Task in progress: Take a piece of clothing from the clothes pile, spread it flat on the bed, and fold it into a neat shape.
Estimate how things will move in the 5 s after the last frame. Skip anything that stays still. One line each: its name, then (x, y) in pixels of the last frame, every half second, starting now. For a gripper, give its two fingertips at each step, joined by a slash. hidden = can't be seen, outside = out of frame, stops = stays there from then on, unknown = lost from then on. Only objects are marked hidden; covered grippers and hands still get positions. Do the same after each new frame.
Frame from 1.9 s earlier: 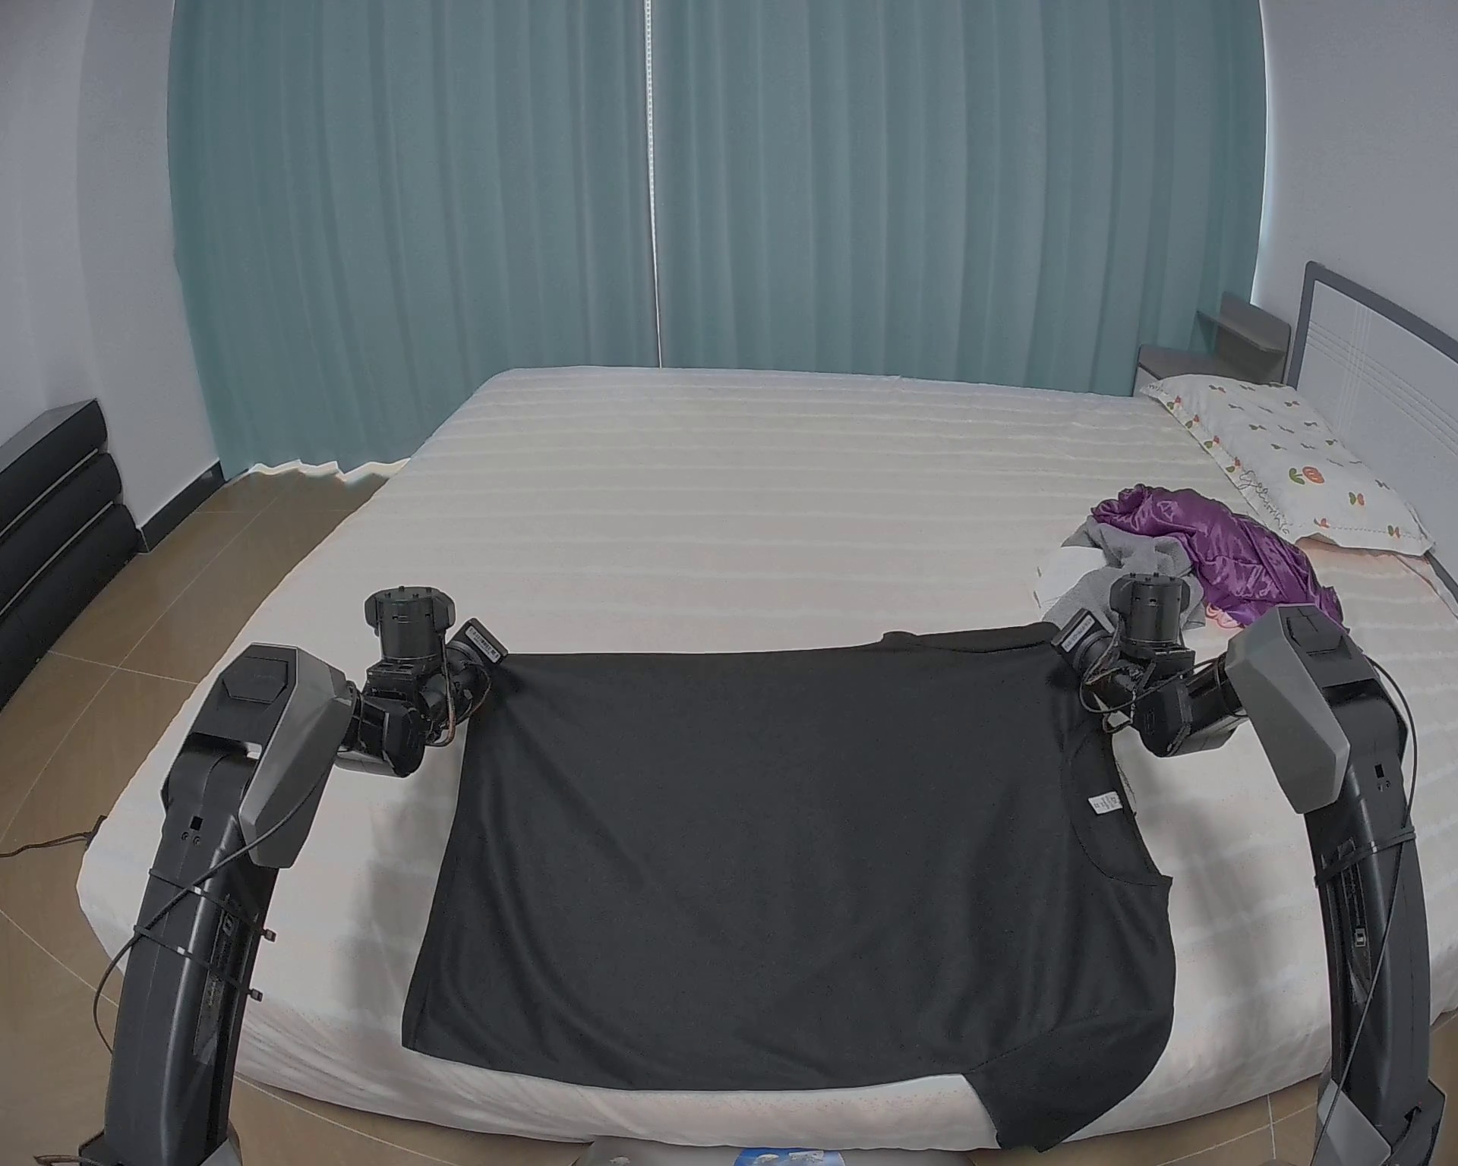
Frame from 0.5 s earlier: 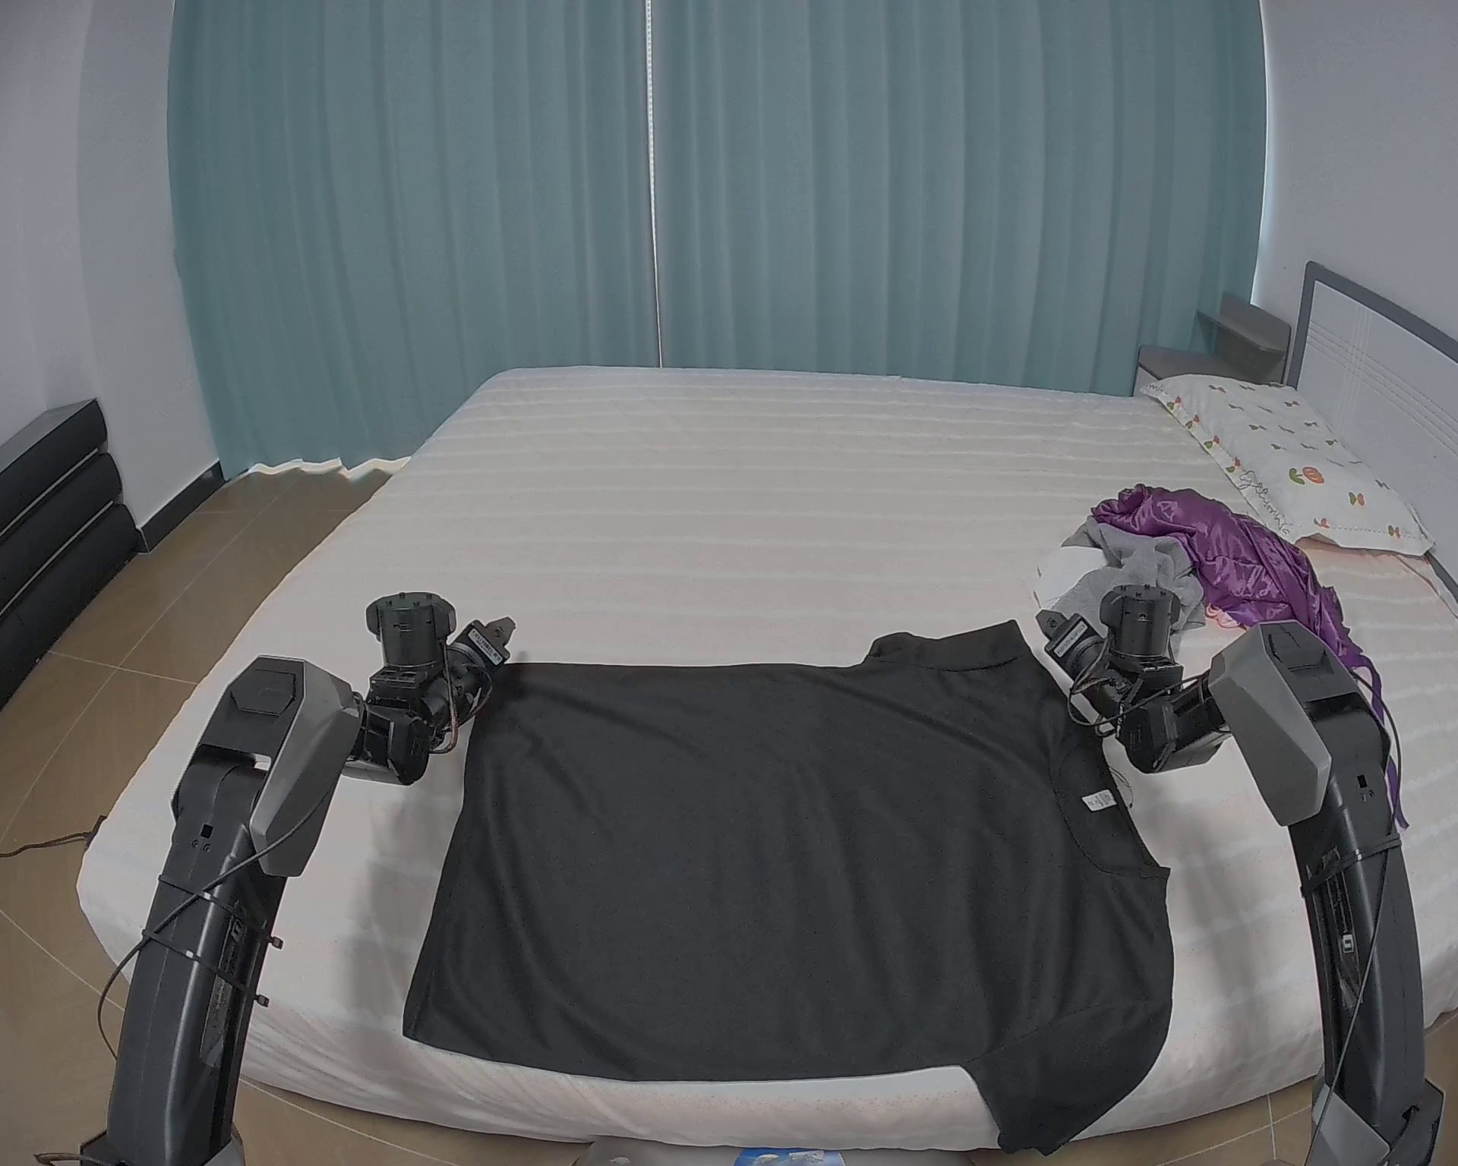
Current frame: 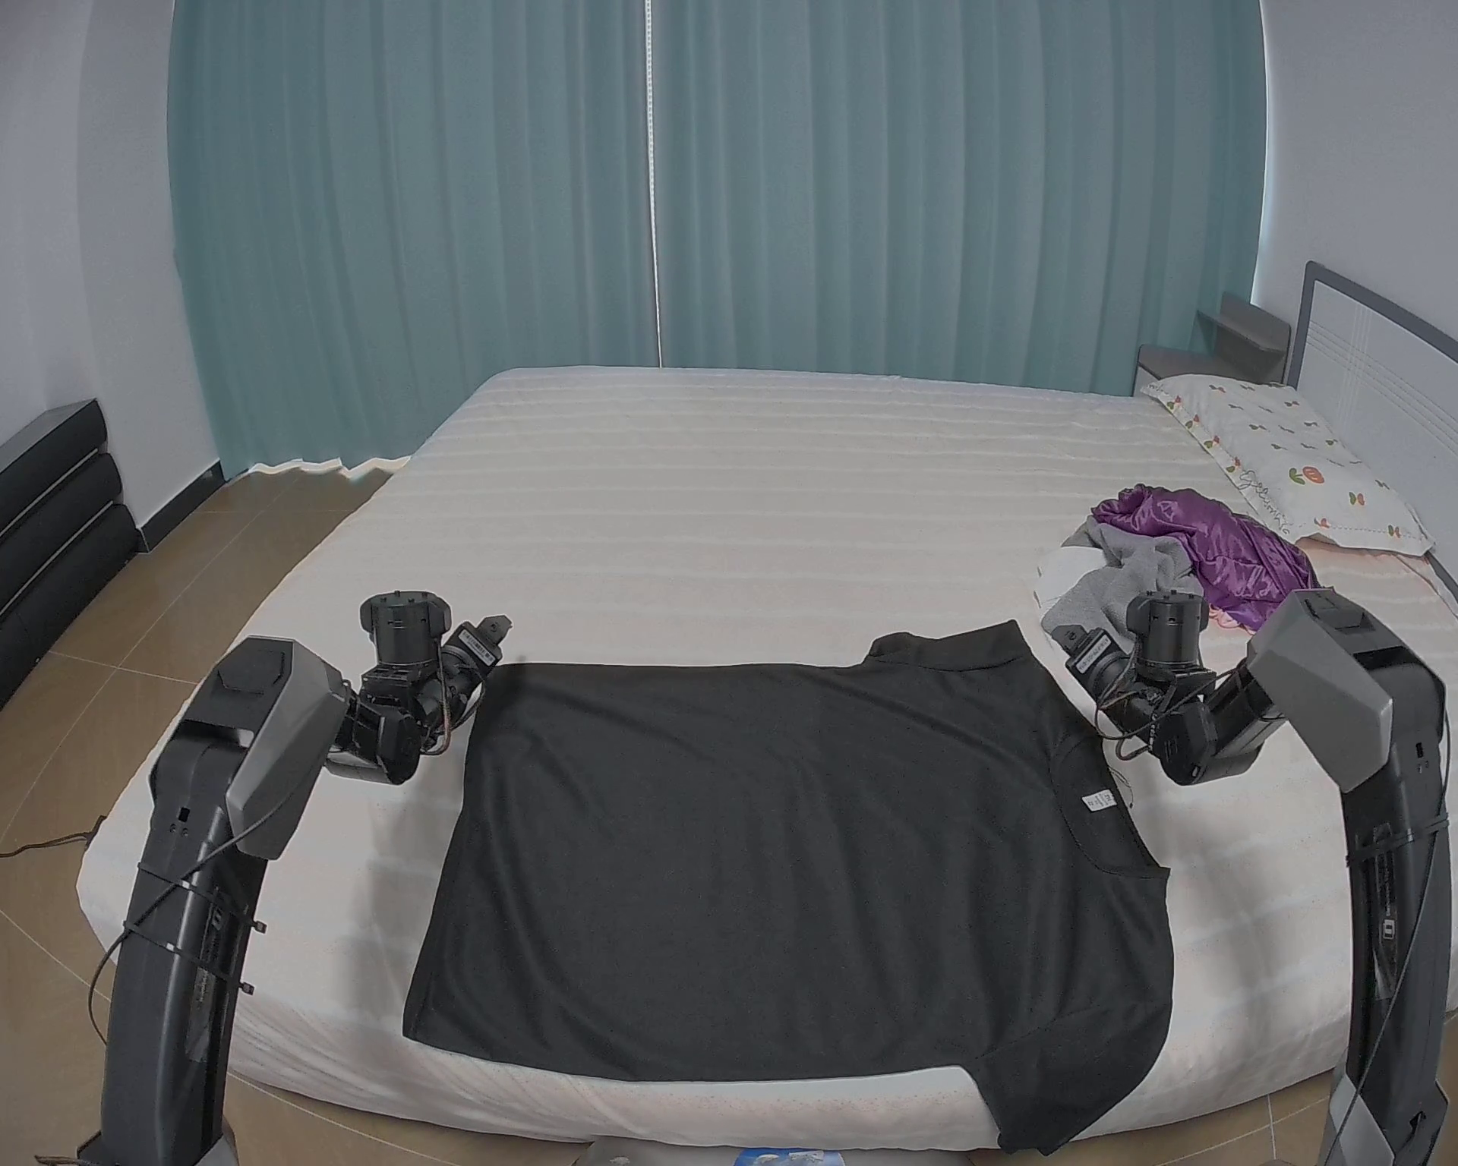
black T-shirt: (806, 868) (806, 862) (806, 857) (802, 826) stops
robot's left gripper: (451, 682)/(499, 623) (415, 717)/(463, 645) (393, 866)/(449, 788) (401, 927)/(462, 856) (406, 975)/(479, 924) (432, 962)/(455, 947) (420, 967)/(425, 965) (412, 969)/(416, 966) (388, 995)/(462, 955) (421, 979)/(502, 939) (447, 974)/(455, 971)
robot's right gripper: (1060, 639)/(1109, 699) (1082, 700)/(1131, 770) (1102, 840)/(1147, 910) (1105, 873)/(1146, 942) stops

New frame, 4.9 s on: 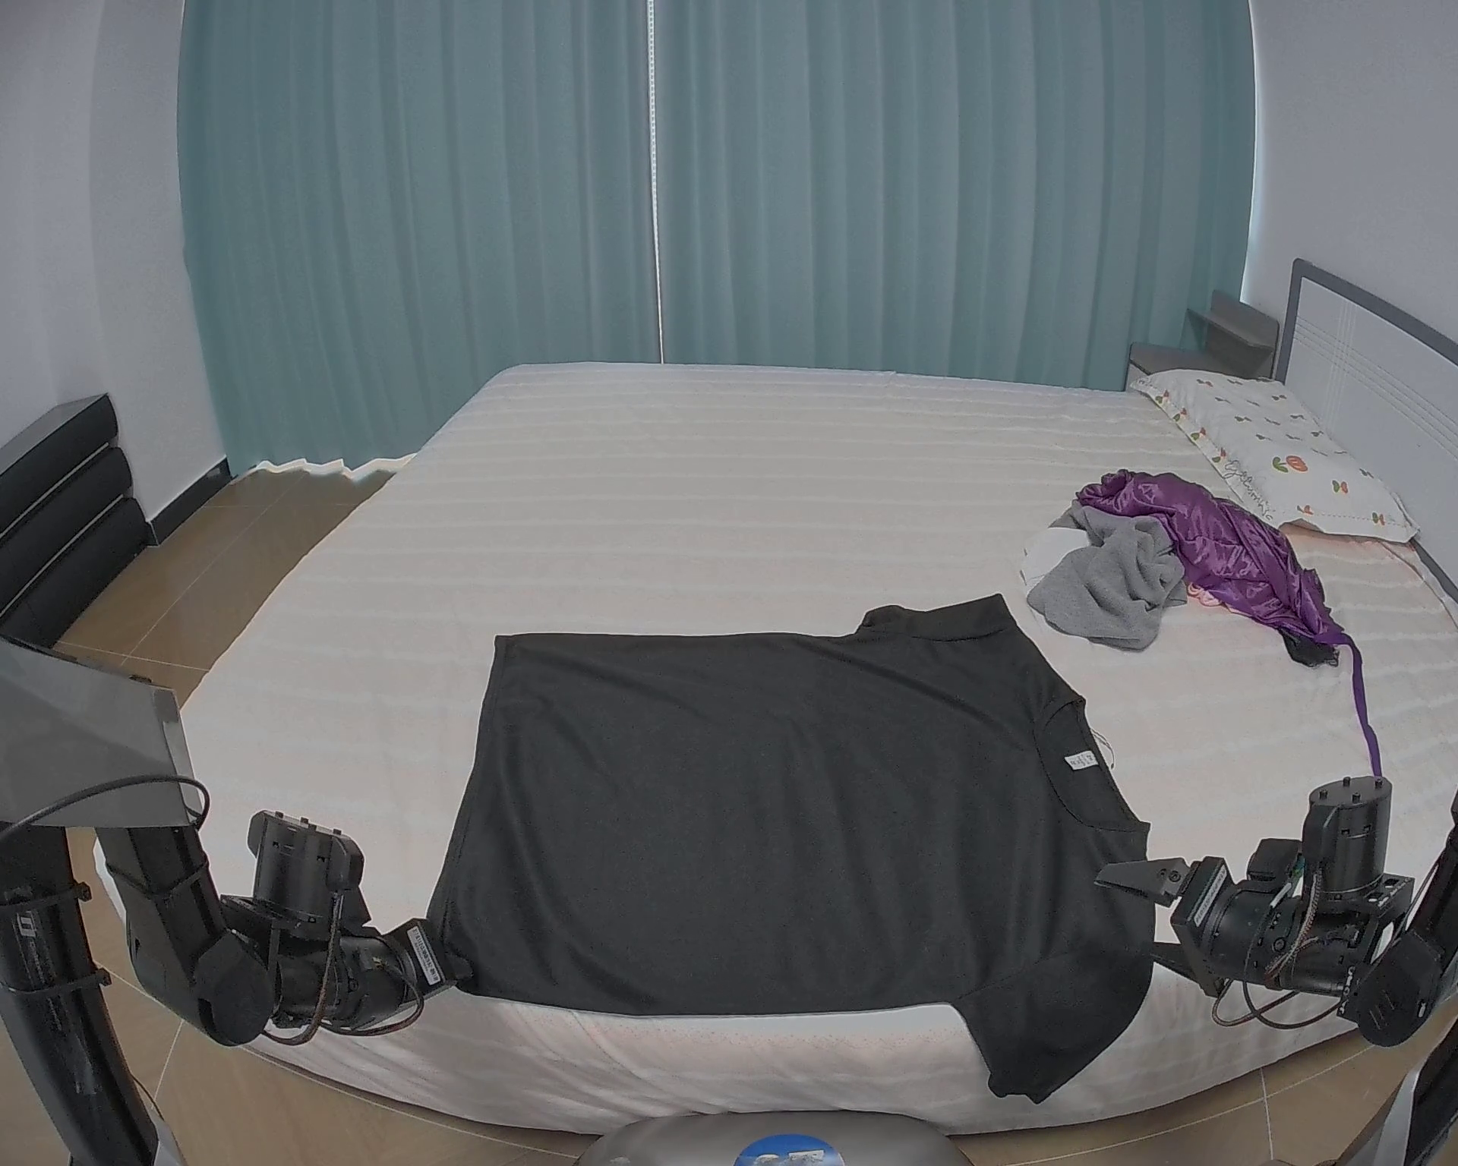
robot's left gripper: (446, 975)/(464, 965) (434, 968)/(438, 965) (423, 954)/(427, 951) stops
robot's right gripper: (1104, 877)/(1146, 946) (1105, 882)/(1149, 949) (1128, 902)/(1180, 959) (1122, 899)/(1161, 942) (1145, 910)/(1148, 913) (1139, 881)/(1169, 916) (1115, 891)/(1163, 943) (1140, 874)/(1143, 877) (1125, 834)/(1128, 836) (1106, 790)/(1139, 822) (1102, 859)/(1151, 901)

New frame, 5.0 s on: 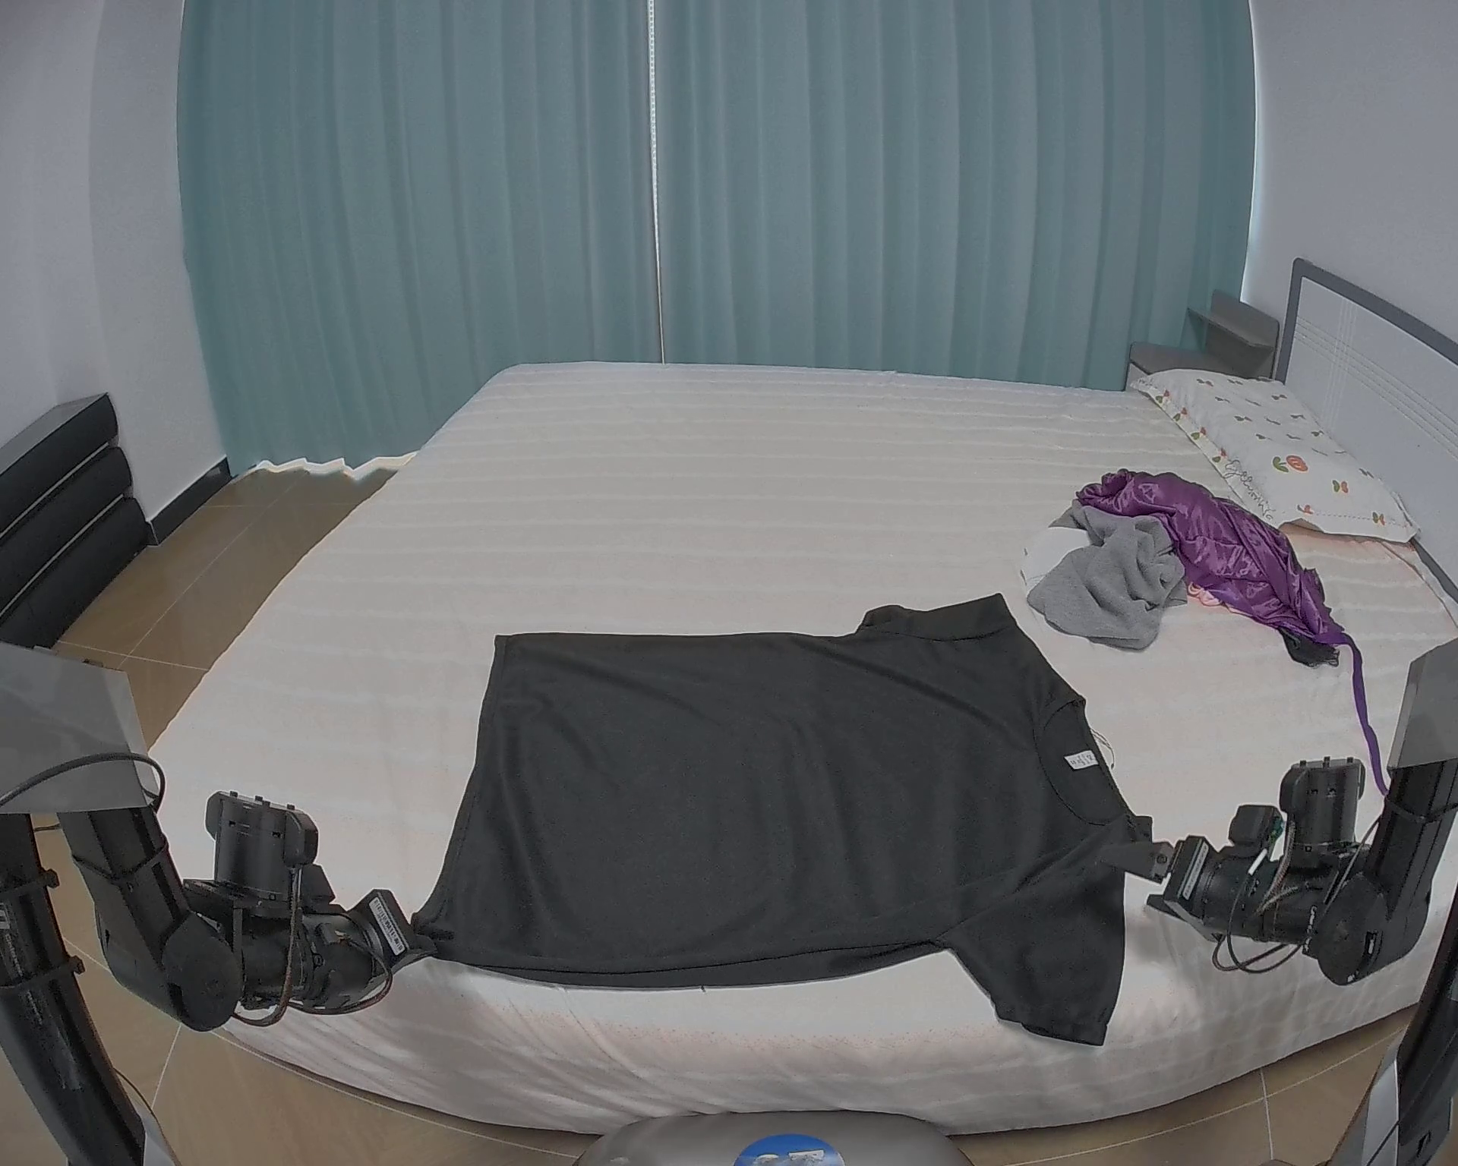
black T-shirt: (797, 809) (797, 809) (797, 809) (797, 809) (797, 809) (798, 809) (800, 809) (803, 814) (808, 829) (809, 848) (809, 863)
robot's left gripper: (426, 947)/(430, 944) (425, 946)/(429, 943) (425, 943)/(429, 940) (425, 942)/(428, 939) (424, 942)/(428, 939) (424, 942)/(428, 939) (420, 937)/(424, 934) (405, 936)/(409, 933) (396, 970)/(401, 969) (384, 1005)/(389, 1004) (376, 1029)/(381, 1028)
robot's right gripper: (1102, 859)/(1151, 901) (1085, 918)/(1135, 948) (1076, 924)/(1125, 955) (1064, 922)/(1115, 948) (1061, 916)/(1112, 944) (1102, 931)/(1105, 933) (1136, 922)/(1138, 924) (1145, 977)/(1148, 978) (1178, 1003)/(1180, 1003) (1186, 1009)/(1189, 1009) (1193, 1013)/(1195, 1014)

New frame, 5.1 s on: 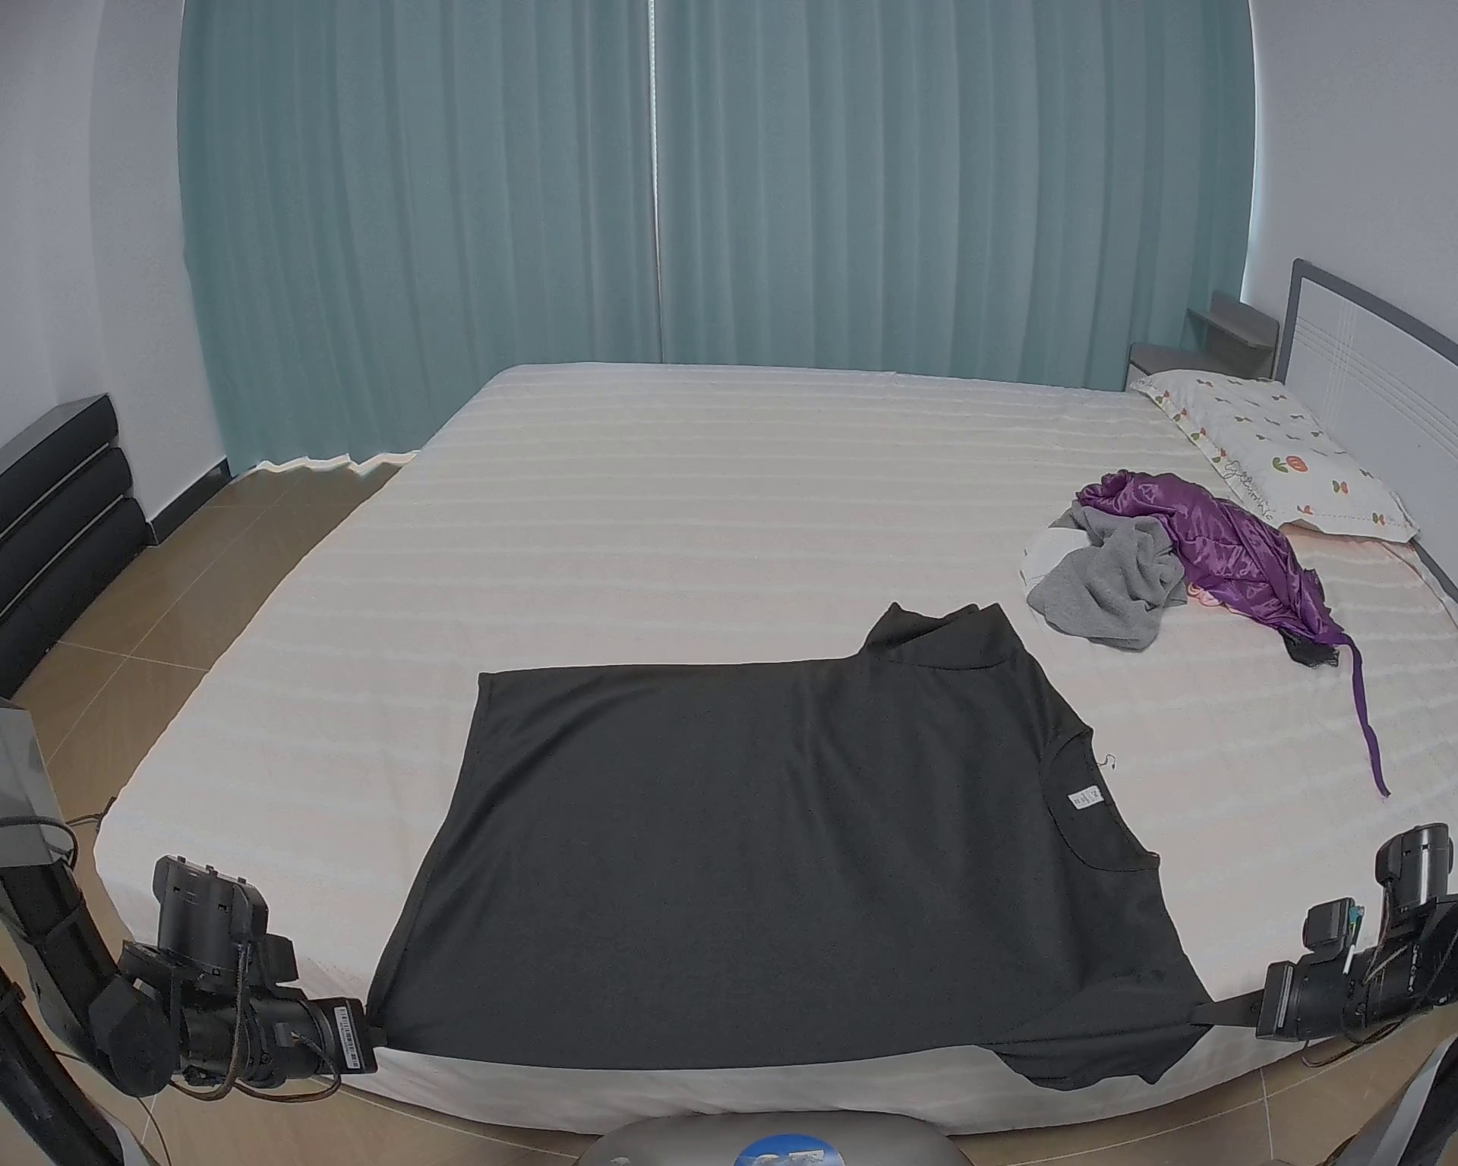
black T-shirt: (809, 865) (809, 870) (809, 872) (811, 846) (810, 821) stops
robot's left gripper: (374, 1033)/(379, 1033) (369, 1033)/(374, 1033) (361, 1027)/(366, 1027) (364, 915)/(369, 914) (361, 871)/(366, 869) (365, 860)/(370, 858) (386, 848)/(391, 846) (409, 842)/(414, 840) (433, 836)/(437, 835) (402, 846)/(482, 802) (398, 854)/(467, 787)
robot's right gripper: (1194, 1017)/(1197, 1017) (1199, 1026)/(1201, 1026) (1206, 1017)/(1209, 1017) (1215, 972)/(1218, 972) (1217, 910)/(1219, 911) (1197, 885)/(1199, 886) (1185, 862)/(1188, 864) (1160, 850)/(1163, 852) (1126, 848)/(1129, 850) (1097, 810)/(1149, 854) (1135, 791)/(1171, 868)

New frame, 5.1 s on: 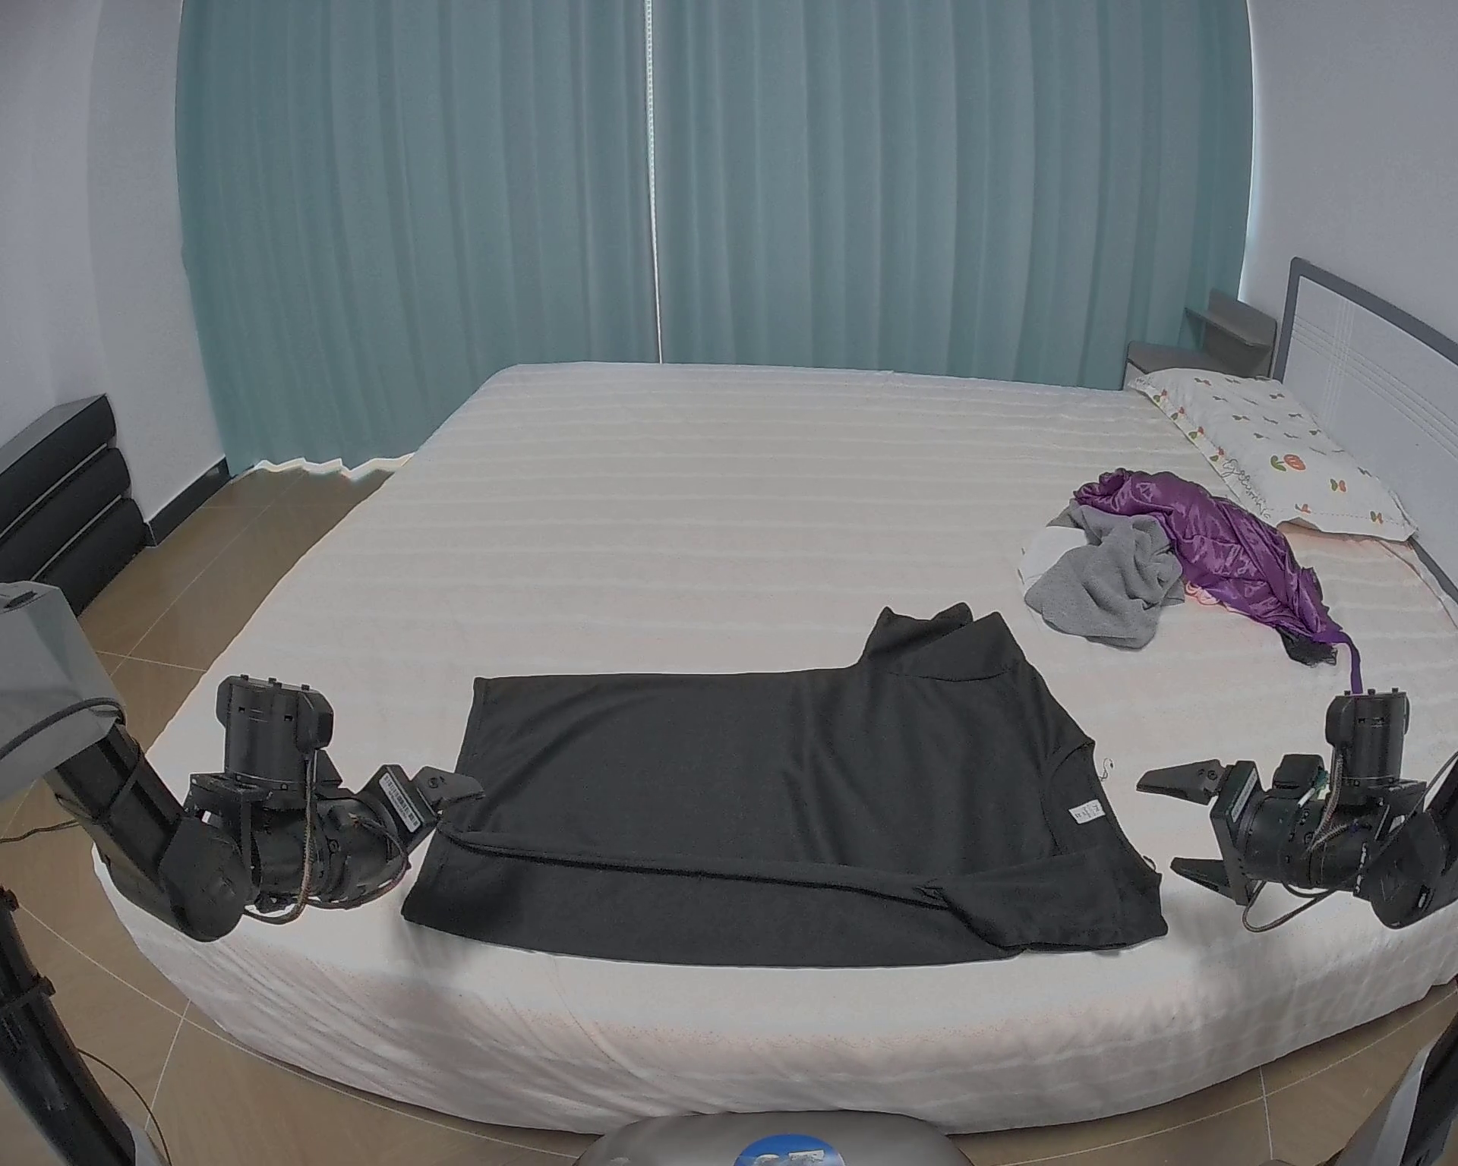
black T-shirt: (800, 820) (777, 822) (775, 831) (774, 840) stops
robot's left gripper: (405, 859)/(474, 789) (409, 865)/(476, 793) (407, 885)/(476, 815) (425, 912)/(499, 847) (443, 864)/(509, 794) (443, 814)/(486, 728) (383, 802)/(449, 739) (399, 837)/(474, 794) (400, 834)/(474, 790) (410, 841)/(484, 798) (412, 848)/(485, 806)
robot's right gripper: (1143, 786)/(1175, 864) (1140, 827)/(1170, 907) (1129, 845)/(1161, 924) (1125, 853)/(1158, 931) (1121, 856)/(1155, 933) (1119, 842)/(1152, 918) (1120, 851)/(1151, 926) (1114, 860)/(1147, 934) (1112, 865)/(1145, 939) stops

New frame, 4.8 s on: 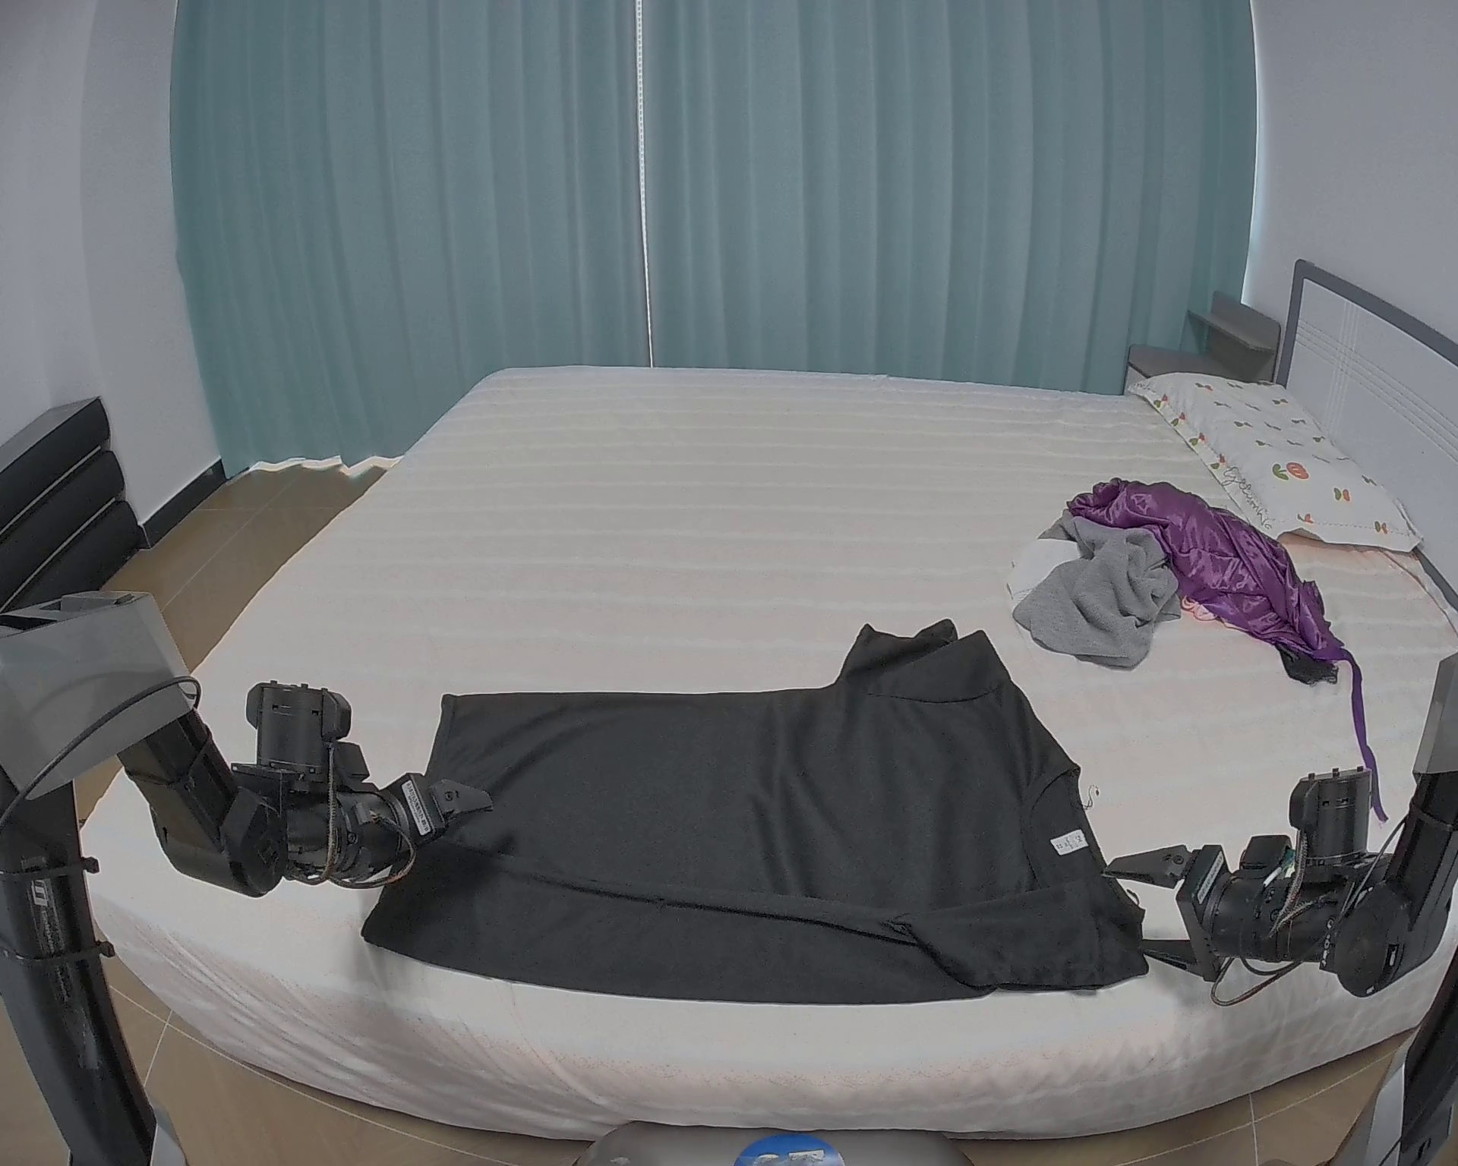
robot's left gripper: (411, 843)/(484, 800) (425, 844)/(467, 820) (420, 833)/(424, 830) (416, 827)/(420, 824) (417, 826)/(421, 824) (412, 834)/(416, 832) (395, 829)/(399, 826) (401, 830)/(405, 827) (417, 841)/(421, 838) (396, 870)/(451, 829) (361, 798)/(419, 734)
robot's right gripper: (1110, 871)/(1143, 944) (1110, 871)/(1143, 944) (1105, 831)/(1141, 900) (1057, 842)/(1109, 883) (1056, 875)/(1075, 889) (1083, 868)/(1085, 870) (1114, 829)/(1117, 832) (1105, 822)/(1107, 825) (1079, 825)/(1081, 828) (1059, 817)/(1089, 849) (1079, 801)/(1106, 869)

